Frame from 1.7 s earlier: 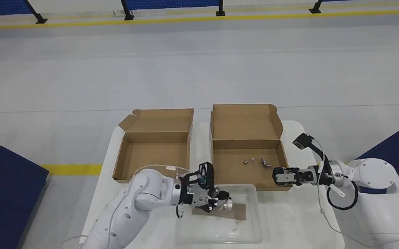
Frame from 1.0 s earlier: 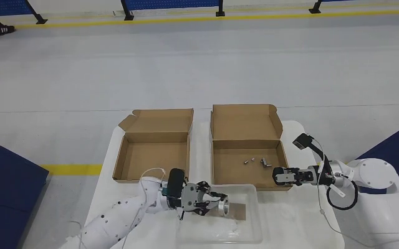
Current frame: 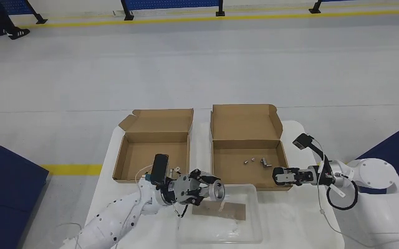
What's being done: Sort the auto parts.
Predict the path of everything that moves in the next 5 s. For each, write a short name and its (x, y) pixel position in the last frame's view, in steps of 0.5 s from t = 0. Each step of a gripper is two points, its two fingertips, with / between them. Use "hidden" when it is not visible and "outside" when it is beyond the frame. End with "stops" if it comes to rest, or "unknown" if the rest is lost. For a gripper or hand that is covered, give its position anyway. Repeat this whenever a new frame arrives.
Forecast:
silver metal ring: (217, 191) (210, 188) (203, 183) (194, 186) (185, 202) (165, 197) (149, 190) (148, 183) (153, 180) (156, 181) (156, 181)
robot's left gripper: (221, 181)/(221, 183) (213, 175)/(213, 177) (210, 174)/(210, 176) (196, 175)/(196, 177) (191, 187)/(190, 190) (178, 185)/(177, 187) (148, 169)/(147, 172) (156, 166)/(156, 169) (161, 156)/(160, 159) (163, 162)/(163, 164) (163, 161)/(163, 164)

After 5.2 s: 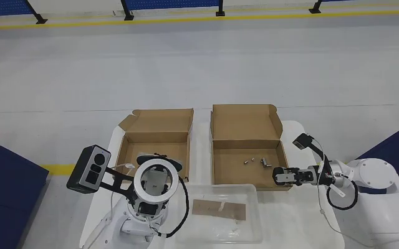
silver metal ring: (156, 181) (156, 181) (163, 177) (171, 174) (180, 171) (212, 168) (214, 165) (205, 155) (193, 148) (183, 144) (173, 140)
robot's left gripper: (163, 161)/(163, 164) (163, 161)/(163, 164) (163, 161)/(163, 164) (181, 153)/(181, 156) (186, 156)/(186, 158) (219, 156)/(219, 158) (213, 154)/(214, 155) (199, 146)/(200, 147) (191, 145)/(192, 145) (179, 145)/(180, 145) (169, 139)/(170, 139)

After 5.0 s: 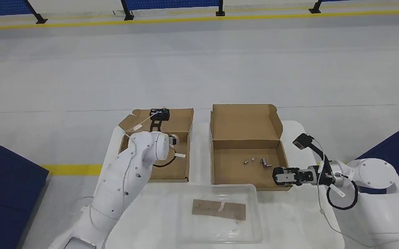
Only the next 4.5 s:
silver metal ring: (173, 140) (173, 144) (162, 148) (164, 153) (166, 157) stops
robot's left gripper: (169, 139)/(170, 139) (169, 144)/(170, 144) (159, 149)/(160, 149) (158, 156)/(159, 156) (160, 160)/(160, 160) (160, 162)/(161, 161) (150, 162)/(172, 154) (153, 146)/(181, 136) (163, 134)/(184, 122) (161, 141)/(177, 136)

